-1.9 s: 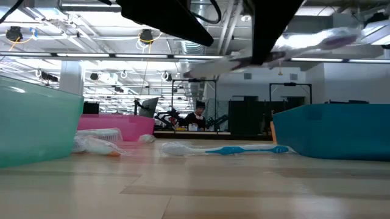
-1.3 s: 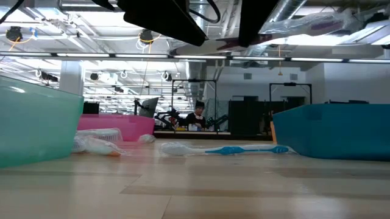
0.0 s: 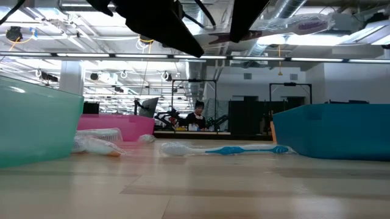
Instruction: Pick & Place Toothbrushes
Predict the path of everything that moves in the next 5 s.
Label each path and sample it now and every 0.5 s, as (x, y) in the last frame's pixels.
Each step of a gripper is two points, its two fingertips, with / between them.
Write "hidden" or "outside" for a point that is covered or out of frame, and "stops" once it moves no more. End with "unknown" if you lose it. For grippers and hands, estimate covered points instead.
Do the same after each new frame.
wrapped purple toothbrush: (256, 32) (205, 46) (154, 59) (127, 86) hidden hidden hidden hidden hidden hidden hidden
robot's left gripper: (198, 54)/(198, 53) (188, 48)/(187, 48) (140, 56)/(140, 56) (119, 86)/(119, 85) (106, 117)/(107, 117) (101, 119)/(103, 119) (85, 117)/(88, 119) (102, 92)/(105, 90) (75, 86)/(76, 79) (47, 93)/(49, 87) (43, 105)/(52, 93)
robot's right gripper: (233, 43)/(233, 43) (222, 27)/(222, 30) outside outside outside outside outside outside outside outside outside

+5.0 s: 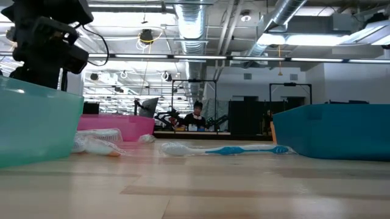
wrapped green toothbrush: hidden hidden hidden hidden hidden (99, 86) (120, 63) (145, 39) (156, 36) (166, 38) (176, 37)
wrapped orange toothbrush: (99, 147) (99, 147) (101, 147) (110, 145) stops
robot's left gripper: (43, 105)/(52, 93) (53, 127)/(67, 119) (49, 147)/(63, 145) (62, 144)/(62, 143) (74, 130)/(74, 129) (97, 88)/(97, 87) (121, 71)/(121, 70) (149, 33)/(148, 32) (156, 42)/(155, 41) (165, 35)/(165, 34) (180, 39)/(180, 39)
robot's right gripper: outside outside outside outside outside outside (225, 2)/(222, 16) outside/(225, 4) (218, 3)/(215, 17) (217, 29)/(215, 39) (218, 47)/(218, 53)

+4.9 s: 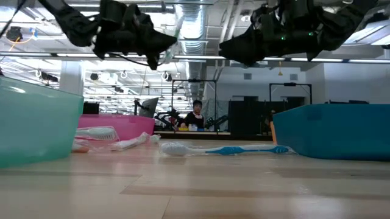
wrapped green toothbrush: (174, 38) (185, 32) (188, 7) (192, 13) (197, 19) (200, 25) (200, 26) (200, 27) (201, 27) (220, 30) (282, 28)
robot's left gripper: (176, 40)/(176, 39) (184, 33)/(184, 33) outside (198, 3)/(198, 2) (198, 10)/(198, 9) (200, 20)/(199, 20) (199, 25)/(199, 25) (199, 26)/(199, 26) (199, 27)/(199, 26) (195, 29)/(193, 18) (183, 31)/(181, 17)
robot's right gripper: (218, 45)/(217, 52) (221, 37)/(221, 44) outside/(223, 2) outside outside/(204, 3) (181, 1)/(185, 20) outside/(187, 14) (185, 9)/(187, 17) (189, 18)/(189, 18) (200, 22)/(200, 23) (259, 25)/(259, 26)

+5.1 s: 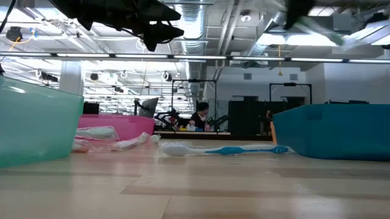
wrapped green toothbrush: (307, 25) (332, 59) (351, 91) hidden hidden hidden hidden hidden hidden hidden hidden
robot's left gripper: (183, 30)/(180, 16) (180, 23)/(174, 6) (182, 27)/(178, 13) (182, 27)/(179, 15) (181, 28)/(179, 17) (181, 28)/(179, 17) (180, 29)/(178, 18) (176, 45)/(176, 36) (172, 63)/(173, 58) (168, 17)/(164, 5) outside
robot's right gripper: (284, 28)/(284, 29) (330, 64)/(329, 64) (344, 107)/(344, 107) (355, 125)/(354, 125) (357, 135)/(351, 132) (309, 94)/(301, 86) (266, 66)/(264, 63) (222, 27)/(228, 33) (201, 20)/(201, 34) (182, 9)/(183, 28) (166, 82)/(180, 92)

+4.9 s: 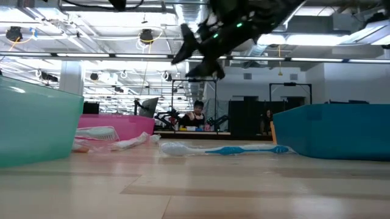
wrapped lime green toothbrush: (152, 139) (152, 139) (152, 139) (152, 139) (152, 139) (152, 139) (156, 139) (166, 139) (176, 140) (187, 115) (233, 80)
robot's right gripper: (169, 62)/(182, 74) (150, 106)/(167, 115) (145, 125)/(163, 131) (147, 125)/(165, 130) (145, 124)/(164, 130) (139, 121)/(158, 128) (141, 133)/(159, 139) (150, 143)/(167, 146) (176, 152)/(178, 152) (190, 127)/(190, 127) (220, 79)/(220, 79)

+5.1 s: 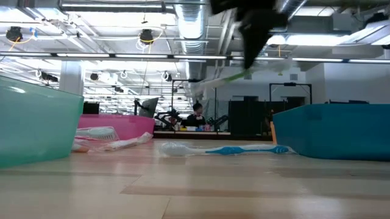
wrapped lime green toothbrush: (244, 74) (332, 44) hidden hidden hidden hidden hidden hidden hidden hidden hidden
robot's right gripper: (242, 71)/(242, 71) (337, 37)/(337, 37) outside (380, 117)/(380, 117) (379, 117)/(378, 117) (370, 114)/(362, 109) (324, 67)/(321, 64) outside/(268, 9) outside/(266, 6) outside/(265, 3) outside/(265, 3)

